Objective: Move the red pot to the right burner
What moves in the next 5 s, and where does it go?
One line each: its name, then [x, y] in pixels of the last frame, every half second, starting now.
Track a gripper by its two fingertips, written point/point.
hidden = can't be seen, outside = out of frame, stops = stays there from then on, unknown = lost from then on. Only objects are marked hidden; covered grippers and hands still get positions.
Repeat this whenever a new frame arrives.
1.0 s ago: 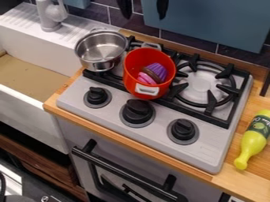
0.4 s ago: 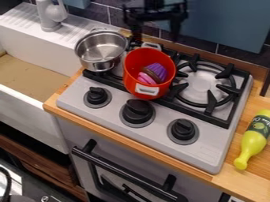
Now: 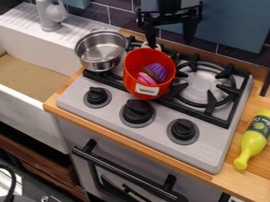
red pot with white handles: [149, 73] [149, 73] [149, 73] [149, 73] [149, 72] [157, 66] [178, 63] [200, 62] [202, 64] stops
pink and purple toy cupcake: [153, 75] [152, 75] [151, 75] [150, 74] [151, 73] [160, 66] [180, 63] [202, 62] [204, 64] [199, 64] [195, 64]
black robot gripper: [152, 49]/[188, 43] [157, 59]/[190, 55] [162, 69]/[192, 66] [165, 73]/[183, 72] [169, 74]/[178, 73] [178, 68]/[185, 66] [198, 64]/[205, 63] [220, 63]/[227, 62] [222, 67]/[229, 65] [216, 69]/[231, 65] [210, 66]/[237, 59]

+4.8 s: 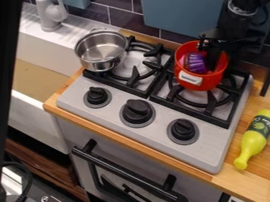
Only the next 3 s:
pink and purple toy cupcake: [194, 63] [197, 66] [201, 68] stops
black robot gripper: [211, 70]/[233, 64] [210, 58]/[243, 52] [202, 48]/[239, 41] [185, 46]/[224, 39] [168, 39]/[206, 33] [156, 37]/[193, 34] [146, 34]/[183, 34]

